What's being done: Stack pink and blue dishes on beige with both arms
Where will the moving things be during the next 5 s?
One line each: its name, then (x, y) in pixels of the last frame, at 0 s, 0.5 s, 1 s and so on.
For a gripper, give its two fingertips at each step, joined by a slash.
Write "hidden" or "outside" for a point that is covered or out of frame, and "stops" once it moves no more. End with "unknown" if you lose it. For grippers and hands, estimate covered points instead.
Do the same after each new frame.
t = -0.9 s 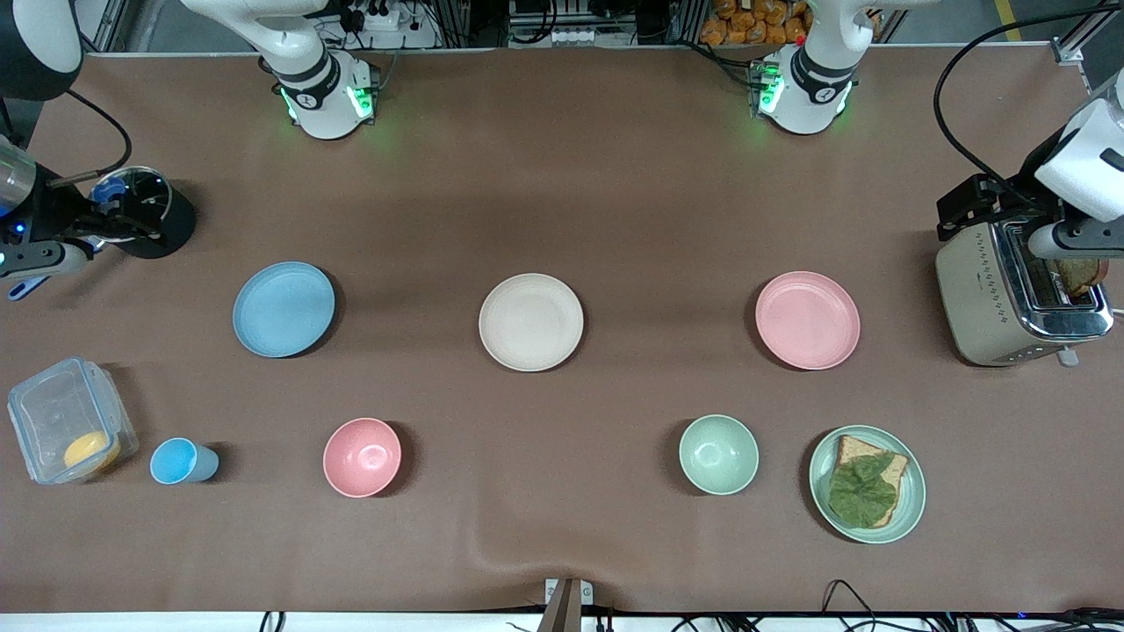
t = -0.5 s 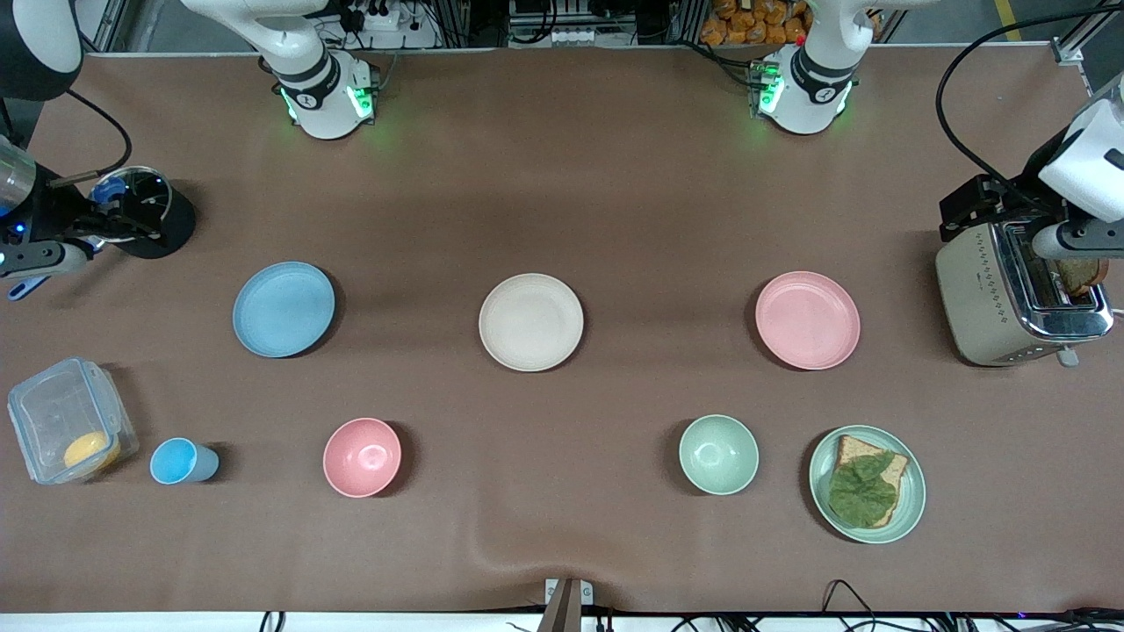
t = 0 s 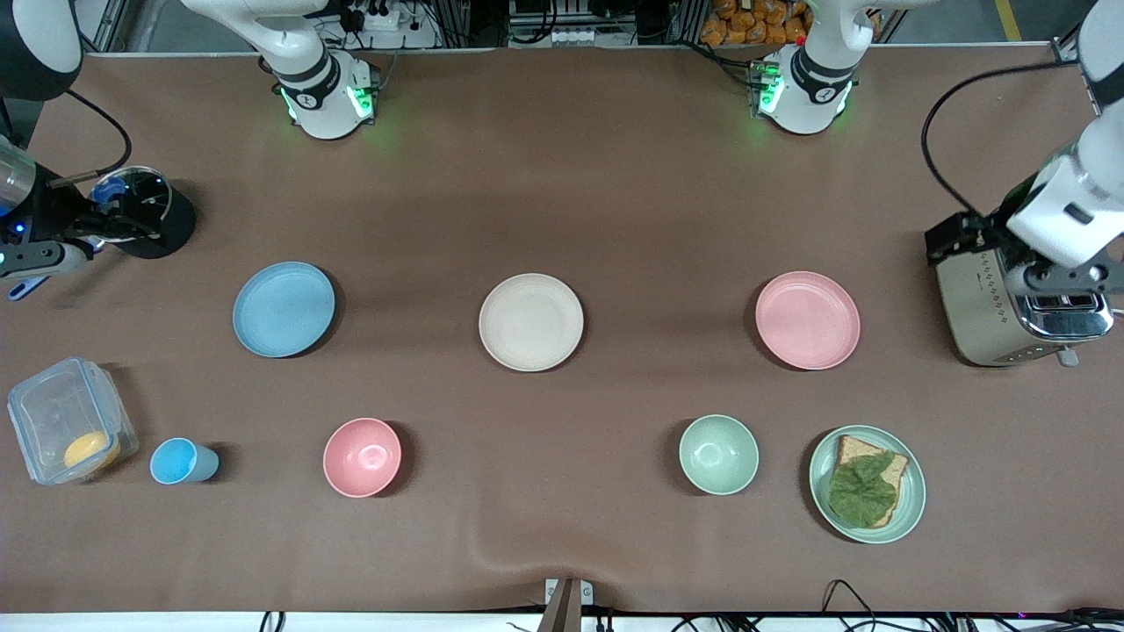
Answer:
pink plate: (808, 320) (808, 320) (808, 320) (808, 320) (808, 320) (807, 320) (788, 335) (745, 334) (637, 317) (549, 311) (537, 312)
robot's left gripper: (933, 260)/(1006, 259) (905, 313)/(965, 309) (870, 322)/(921, 318) (848, 325)/(895, 321) (846, 324)/(888, 321) (853, 323)/(867, 322) (848, 328)/(851, 328) (815, 330)/(818, 330) (687, 300)/(689, 300) (589, 302)/(592, 301) (581, 305)/(583, 305)
robot's right gripper: (96, 254)/(162, 243) (96, 253)/(162, 243) (95, 253)/(162, 243) (95, 253)/(162, 243) (92, 253)/(159, 243) (103, 258)/(168, 248) (121, 268)/(181, 260) (153, 302)/(205, 298) (195, 323)/(239, 320) (220, 328)/(247, 326) (238, 325)/(240, 324)

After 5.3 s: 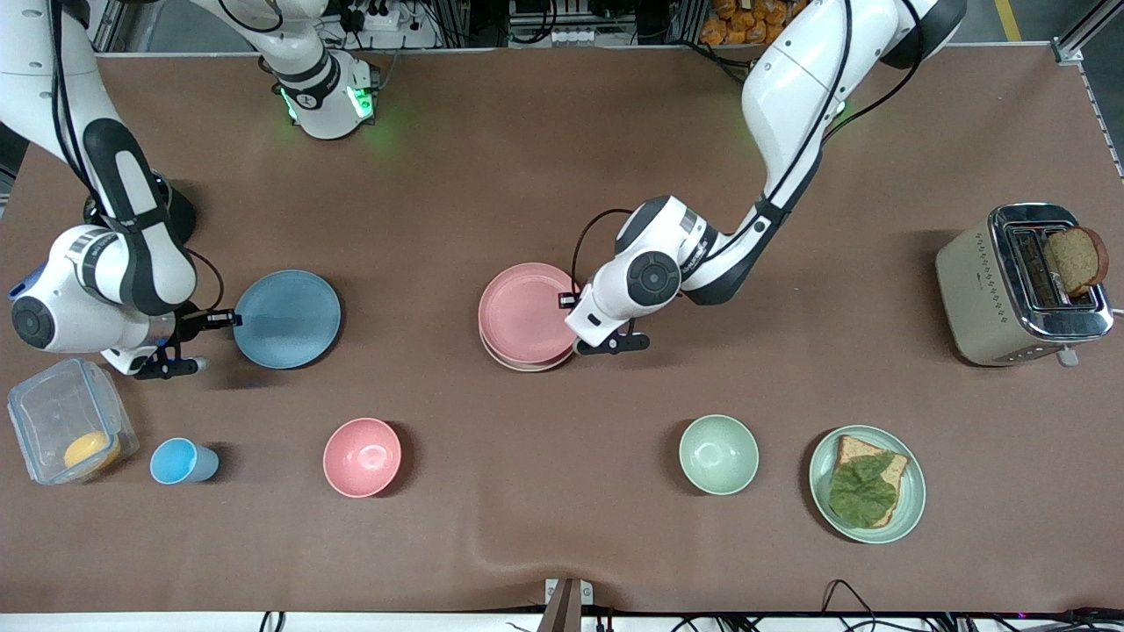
blue plate: (286, 320) (286, 303) (288, 292) (300, 288) (337, 285) (412, 284) (485, 288) (532, 297) (530, 314) stops
robot's left gripper: (578, 304)/(580, 304) (575, 304)/(578, 304) (577, 308)/(579, 308) (569, 314)/(586, 312) (650, 324)/(707, 316) (791, 270)/(862, 259) (879, 248)/(955, 240) (910, 240)/(988, 236) (931, 233)/(1010, 229) stops
robot's right gripper: (237, 320)/(238, 320) (237, 304)/(239, 304) (240, 297)/(241, 297) (249, 296)/(251, 295) (281, 293)/(282, 293) (359, 293)/(360, 292) (452, 295)/(454, 295) (481, 307)/(483, 307) (443, 325)/(475, 314) (292, 317)/(346, 302) (129, 278)/(192, 269)

